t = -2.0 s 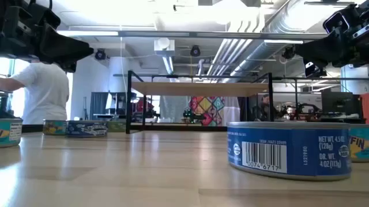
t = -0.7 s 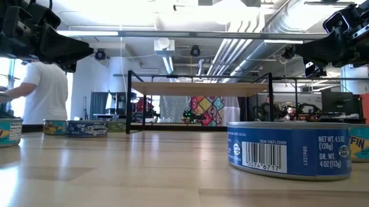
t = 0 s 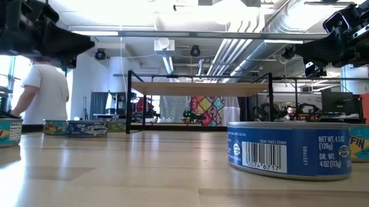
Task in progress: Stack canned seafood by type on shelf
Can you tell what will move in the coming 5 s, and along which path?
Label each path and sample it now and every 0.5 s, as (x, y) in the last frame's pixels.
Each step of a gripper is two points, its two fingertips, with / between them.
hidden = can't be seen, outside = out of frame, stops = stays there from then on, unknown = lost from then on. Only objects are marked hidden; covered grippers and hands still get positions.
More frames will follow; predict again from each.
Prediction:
dark blue tuna can: (87, 128) (87, 128) (87, 128) (87, 128) (88, 128) (97, 128) (110, 116) (116, 124) (119, 129) stops
robot's left gripper: (95, 44)/(92, 40) (88, 16)/(82, 12) (92, 50)/(92, 50) (100, 92)/(98, 95) (96, 117)/(92, 127) (97, 129)/(96, 133) (104, 131)/(104, 132) (115, 122)/(115, 122) (118, 120)/(118, 120) (127, 114)/(124, 121) (119, 125)/(116, 131)

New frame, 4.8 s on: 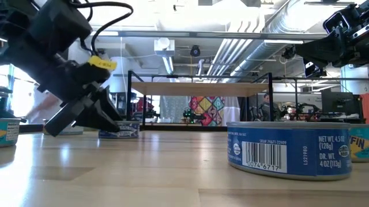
dark blue tuna can: (119, 129) (121, 129) (129, 121) (149, 89) (168, 57) (159, 78) (158, 84) stops
robot's left gripper: (121, 122)/(118, 130) (119, 127)/(119, 127) (128, 112)/(128, 112) (158, 62)/(158, 62) (169, 51)/(169, 51) (161, 75)/(161, 75) (158, 77)/(158, 77) (157, 75)/(158, 77) (152, 61)/(153, 62) (142, 54)/(142, 54) (136, 37)/(135, 36)

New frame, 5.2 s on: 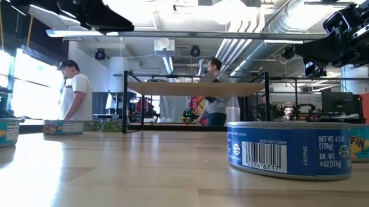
teal and yellow tuna can: (357, 143) (357, 143) (357, 143) (357, 143) (357, 143) (352, 142) (322, 139) (293, 136) (267, 128) (234, 106) (212, 90)
robot's left gripper: (134, 29)/(132, 27) (129, 36)/(128, 34) stops
robot's right gripper: (295, 51)/(295, 51) (302, 11)/(302, 11) outside outside (304, 43)/(275, 53) (348, 126)/(312, 116) (318, 158)/(309, 151) (299, 127)/(299, 126) (272, 112)/(272, 112) (235, 93)/(235, 93) (205, 60)/(205, 60)

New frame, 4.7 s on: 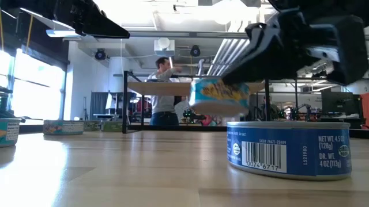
teal and yellow tuna can: (220, 97) (207, 84) (194, 72) (192, 73) (197, 84) stops
robot's left gripper: (130, 36)/(129, 35) (130, 36)/(129, 35) (128, 36)/(126, 35) (128, 36)/(126, 35) (129, 35)/(127, 34) (129, 35)/(127, 34) (128, 36)/(127, 35) (126, 42)/(124, 41) (125, 37)/(123, 35) (127, 31)/(126, 29) (127, 33)/(125, 31)
robot's right gripper: (222, 78)/(222, 78) (184, 43)/(184, 43) (182, 44)/(182, 44) (190, 71)/(190, 71) (191, 78)/(191, 78) (191, 79)/(191, 78) (190, 74)/(192, 71) (206, 50)/(207, 50) (275, 29)/(270, 33) outside outside

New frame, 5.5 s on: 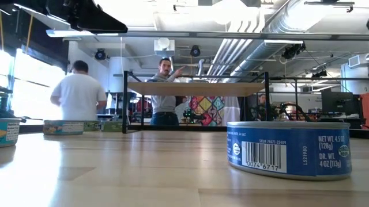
robot's right gripper: outside outside outside (323, 102)/(319, 95) (341, 121)/(330, 115) (337, 125)/(330, 121) (331, 129)/(330, 128) (343, 129)/(342, 129) (261, 111)/(261, 111) (226, 72)/(219, 75) (222, 138)/(217, 132)

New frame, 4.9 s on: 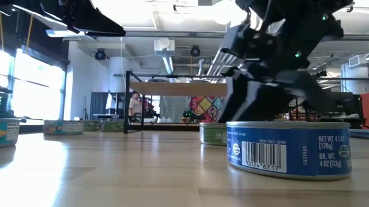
green seafood can: (225, 134) (215, 133) (207, 130) (201, 121) (200, 102) (204, 78) (209, 53) (219, 67) (230, 81) (235, 83) (235, 83)
robot's right gripper: (228, 135)/(220, 128) (223, 143)/(223, 143) (202, 123)/(202, 123) (195, 107)/(195, 107) (187, 93)/(187, 93) (187, 72)/(187, 72) (205, 34)/(205, 34) (213, 58)/(213, 58) (224, 77)/(224, 77) (228, 79)/(228, 79) (225, 72)/(227, 70)

